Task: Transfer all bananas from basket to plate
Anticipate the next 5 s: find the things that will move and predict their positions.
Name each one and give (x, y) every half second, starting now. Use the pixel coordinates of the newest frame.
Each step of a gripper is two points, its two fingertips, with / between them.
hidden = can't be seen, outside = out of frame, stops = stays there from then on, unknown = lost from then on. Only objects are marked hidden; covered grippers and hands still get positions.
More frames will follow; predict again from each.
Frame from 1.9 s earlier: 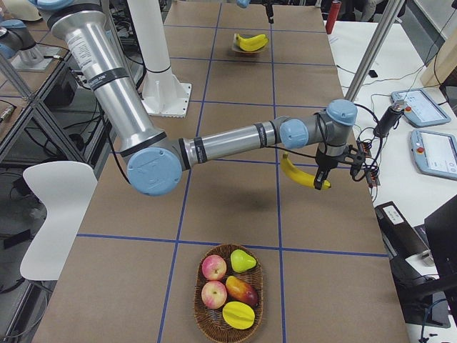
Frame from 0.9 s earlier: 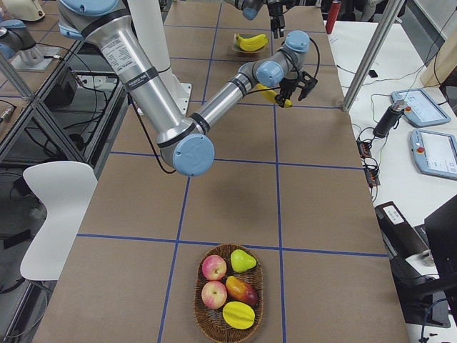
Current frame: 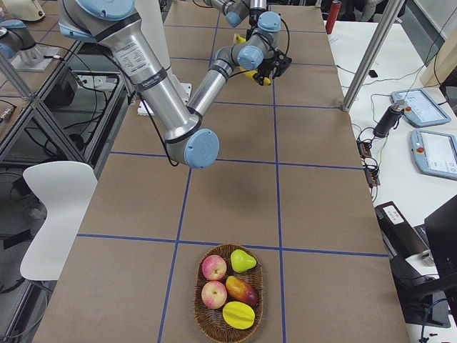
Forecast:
yellow banana: (254, 74) (253, 67) (253, 63) (252, 62) (251, 61) (251, 61) (251, 62) (251, 62) hidden hidden hidden
robot's left gripper: (251, 53)/(260, 50) (243, 55)/(252, 52) (243, 55)/(251, 52) (240, 59)/(248, 56) (238, 60)/(246, 57) (237, 62)/(244, 60) (237, 64)/(241, 63) (236, 64)/(240, 63) (237, 64)/(240, 63) (241, 59)/(245, 58) (247, 46)/(251, 45)
robot's right gripper: (266, 80)/(261, 85) (266, 66)/(262, 72) (265, 65)/(261, 71) (264, 64)/(261, 70) (264, 64)/(260, 70) (263, 64)/(260, 70) (263, 63)/(260, 70) (264, 60)/(259, 71) (266, 56)/(258, 73) (272, 63)/(263, 79) (279, 75)/(270, 91)

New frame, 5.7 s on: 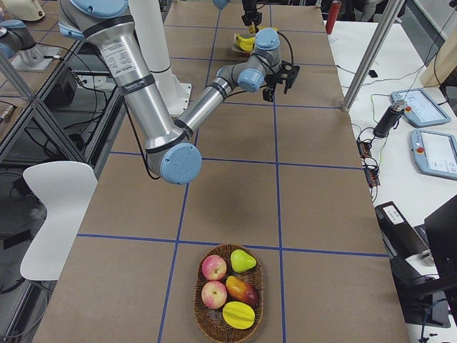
yellow banana: (261, 31) (258, 33) (254, 34) (254, 32) (254, 29) (255, 25) (255, 25) (253, 27) (250, 32) (247, 35) (246, 38)
robot's left gripper: (252, 35)/(257, 35) (253, 39)/(258, 39) (251, 40)/(255, 40) (245, 32)/(248, 33) (248, 28)/(249, 29) (251, 28)/(251, 29) (253, 28)/(252, 30) (253, 30)/(250, 32) (249, 35)/(246, 37) stops

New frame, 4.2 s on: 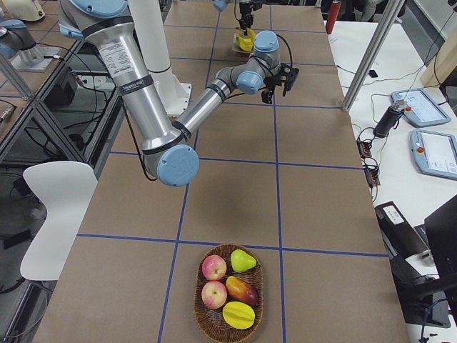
robot's left gripper: (249, 36)/(246, 37) (248, 36)/(245, 38) (249, 34)/(243, 38) (250, 33)/(243, 36) (257, 27)/(251, 31) (266, 17)/(259, 22) outside/(264, 5) outside outside outside outside
robot's right gripper: (279, 86)/(270, 102) (279, 86)/(270, 102) (279, 86)/(270, 102) (280, 86)/(271, 102) (285, 101)/(280, 118) (282, 136)/(284, 155) (270, 182)/(276, 204) (250, 212)/(253, 238) (248, 217)/(250, 243) (246, 222)/(247, 249) (245, 227)/(243, 254)

